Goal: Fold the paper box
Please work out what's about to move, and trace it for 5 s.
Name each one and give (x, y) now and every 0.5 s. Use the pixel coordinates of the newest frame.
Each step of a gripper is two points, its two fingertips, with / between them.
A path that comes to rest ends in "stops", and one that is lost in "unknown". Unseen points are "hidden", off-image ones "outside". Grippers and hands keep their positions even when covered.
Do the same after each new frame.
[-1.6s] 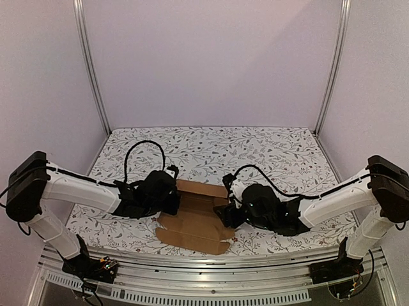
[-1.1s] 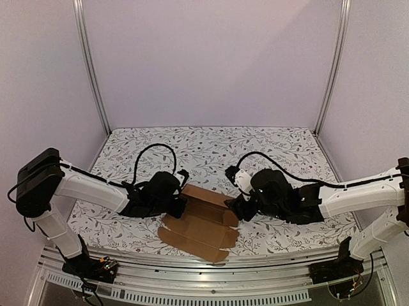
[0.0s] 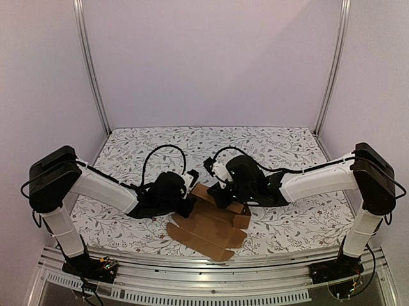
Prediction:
brown cardboard box: (211, 220) (211, 220) (209, 220) (202, 219) (195, 218) (194, 218) (194, 217) (193, 215) stops
robot's left gripper: (192, 198)/(195, 200) (193, 197)/(200, 200) (195, 198)/(196, 198) (181, 191)/(181, 191) (174, 199)/(174, 200) (172, 200)/(173, 200) (171, 201)/(172, 201) (169, 202)/(170, 202) stops
robot's right gripper: (209, 191)/(209, 191) (209, 192)/(209, 192) (209, 193)/(209, 192) (220, 187)/(233, 178) (233, 203)/(246, 192) (225, 213)/(234, 205) (214, 209)/(222, 203) (212, 202)/(219, 199) (212, 197)/(216, 196) stops

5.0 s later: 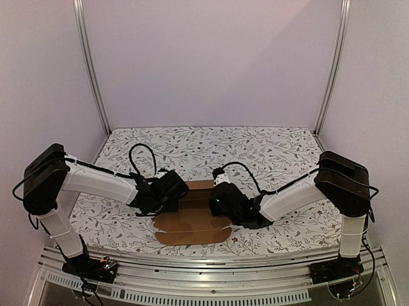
brown cardboard box: (193, 213) (192, 213) (192, 212) (191, 212) (192, 213) (191, 214) (190, 216) (196, 219) (211, 219) (227, 222) (240, 227)
robot's left gripper: (167, 201)/(168, 201) (166, 202)/(167, 202) (164, 201)/(165, 201) (165, 199)/(165, 199) (164, 199)/(166, 198) (158, 200)/(171, 200) (154, 202)/(169, 202) (152, 197)/(173, 198) (143, 181)/(165, 184) (143, 182)/(165, 186) (146, 189)/(167, 193)
robot's right gripper: (214, 195)/(214, 195) (213, 197)/(213, 196) (213, 195)/(213, 195) (214, 194)/(214, 194) (214, 194)/(214, 194) (212, 196)/(212, 196) (210, 193)/(211, 193) (210, 193)/(210, 193) (218, 189)/(218, 189) (237, 197)/(237, 196) (242, 206)/(243, 203)

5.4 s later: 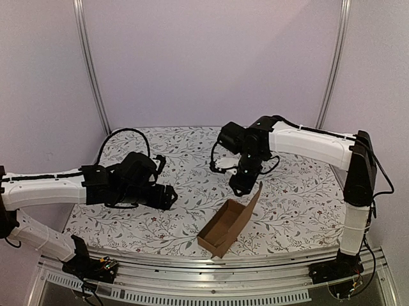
brown cardboard box: (229, 225) (229, 225) (229, 225) (229, 225) (229, 225) (221, 221) (213, 218) stops
robot's left gripper: (156, 192)/(176, 197) (189, 194)/(206, 198) (209, 202)/(219, 206) (208, 205)/(211, 206) (195, 219)/(195, 219) (191, 226)/(192, 226) (168, 217)/(169, 217) (154, 202)/(154, 202) (169, 203)/(169, 203) (181, 210)/(181, 210) (182, 213)/(182, 213)
robot's right gripper: (238, 195)/(242, 187) (260, 168)/(271, 157) (279, 194)/(291, 186) (267, 211)/(268, 210) (251, 219)/(251, 219) (236, 212)/(236, 212) (215, 202)/(215, 202) (249, 209)/(249, 209) (248, 236)/(248, 236) (237, 251)/(237, 251) (230, 249)/(231, 250)

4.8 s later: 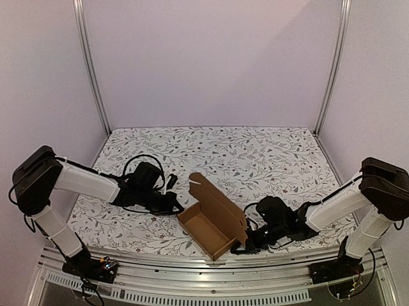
brown cardboard box: (213, 218) (206, 213) (199, 207) (196, 202) (196, 201) (196, 201) (196, 201) (197, 201) (198, 200) (200, 202) (202, 207)
robot's left gripper: (183, 210)/(183, 210) (176, 216)/(176, 216) (168, 216)/(168, 216) (161, 216)/(161, 216) (139, 199)/(149, 199) (130, 180)/(151, 181) (130, 182)/(151, 183) (130, 182)/(151, 183) (131, 184)/(153, 185) (140, 188)/(160, 191) (152, 182)/(166, 187)
robot's right gripper: (232, 251)/(232, 252) (225, 245)/(226, 245) (225, 223)/(226, 224) (231, 212)/(234, 213) (243, 211)/(252, 209) (246, 198)/(260, 187) (234, 200)/(244, 189) (231, 200)/(235, 196) (233, 199)/(233, 199) (236, 200)/(236, 199) (243, 204)/(243, 204)

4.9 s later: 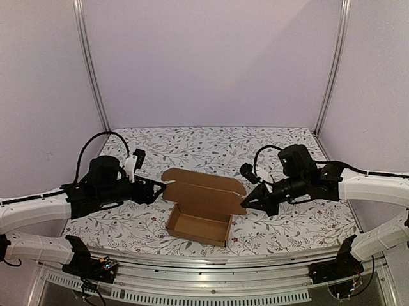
brown cardboard box: (203, 207) (202, 207) (202, 206) (202, 203) (196, 199) (195, 196) (197, 197) (198, 199) (198, 201) (198, 206) (197, 211)
robot's left gripper: (150, 182)/(165, 186) (160, 184)/(167, 187) (164, 187)/(166, 188) (167, 189)/(167, 189) (161, 187)/(161, 187) (168, 189)/(169, 189) (173, 191)/(173, 191) (175, 194)/(175, 194) (177, 198)/(178, 198) (176, 201)/(176, 201) (174, 208)/(174, 208)
robot's right gripper: (242, 205)/(242, 205) (243, 204)/(243, 204) (243, 205)/(243, 205) (242, 201)/(242, 201) (229, 196)/(229, 196) (226, 191)/(226, 191) (224, 194)/(224, 194) (225, 196)/(225, 196) (224, 198)/(225, 198) (224, 204)/(224, 204) (223, 209)/(223, 209)

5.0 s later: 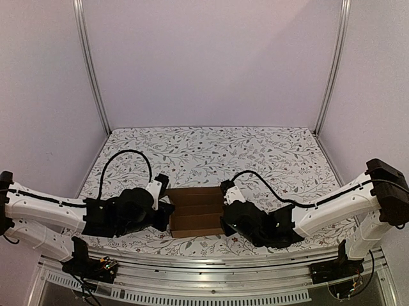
brown cardboard box: (197, 212) (198, 218) (202, 218) (204, 216) (206, 211) (208, 210) (213, 215) (218, 221) (219, 225) (218, 227) (216, 229)
robot's left gripper: (174, 209)/(174, 209) (176, 221)/(176, 221) (177, 222)/(177, 222) (179, 220)/(179, 220) (182, 219)/(182, 219) (185, 218)/(185, 218) (177, 217)/(190, 223) (174, 219)/(190, 226) (175, 215)/(198, 224) (163, 212)/(186, 221) (170, 208)/(191, 214)
robot's right gripper: (223, 209)/(223, 209) (226, 217)/(226, 217) (227, 223)/(236, 218) (228, 220)/(245, 209) (223, 181)/(232, 175) (206, 180)/(206, 180) (203, 189)/(203, 189) (207, 201)/(207, 201) (207, 202)/(207, 202) (207, 202)/(207, 202) (207, 206)/(207, 206)

